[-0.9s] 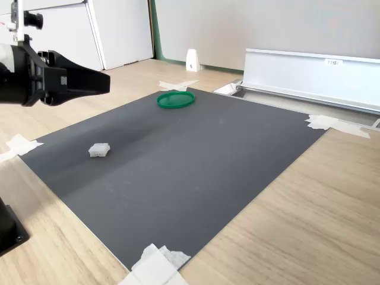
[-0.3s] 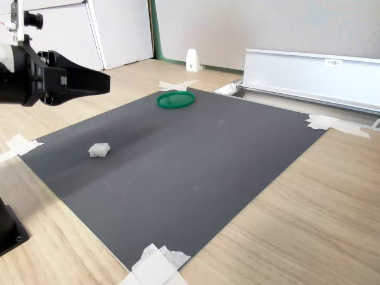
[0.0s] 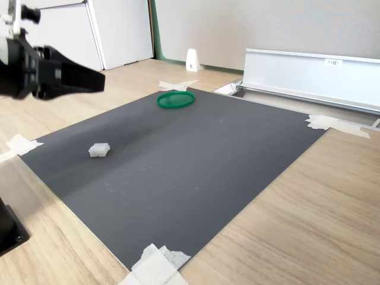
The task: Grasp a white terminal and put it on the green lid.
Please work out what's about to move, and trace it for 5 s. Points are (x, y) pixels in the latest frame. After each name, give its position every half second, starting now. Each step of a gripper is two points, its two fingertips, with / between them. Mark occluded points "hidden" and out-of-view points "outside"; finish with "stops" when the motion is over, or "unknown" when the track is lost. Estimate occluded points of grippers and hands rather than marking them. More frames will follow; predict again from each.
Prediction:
black robot gripper: (104, 83)/(103, 81) (103, 52)/(107, 47) (75, 64)/(82, 61) (71, 87)/(91, 72) (68, 119)/(98, 94) (80, 142)/(100, 118) (90, 152)/(106, 129) (91, 157)/(106, 134) (90, 161)/(105, 140) (94, 156)/(104, 143) (93, 154)/(104, 143)

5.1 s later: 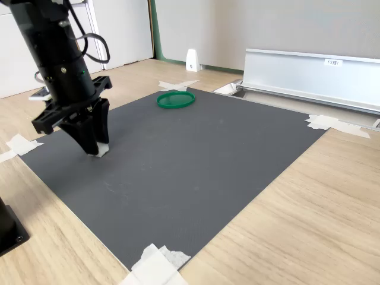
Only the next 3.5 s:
white terminal block: (98, 149) (136, 81) (170, 72) (176, 90) (173, 94) stops
black robot gripper: (93, 154)/(104, 142) (128, 84)/(143, 78) (163, 74)/(176, 70) (170, 91)/(182, 88) (166, 92)/(186, 87) (151, 39)/(171, 30) outside (85, 9)/(78, 7)

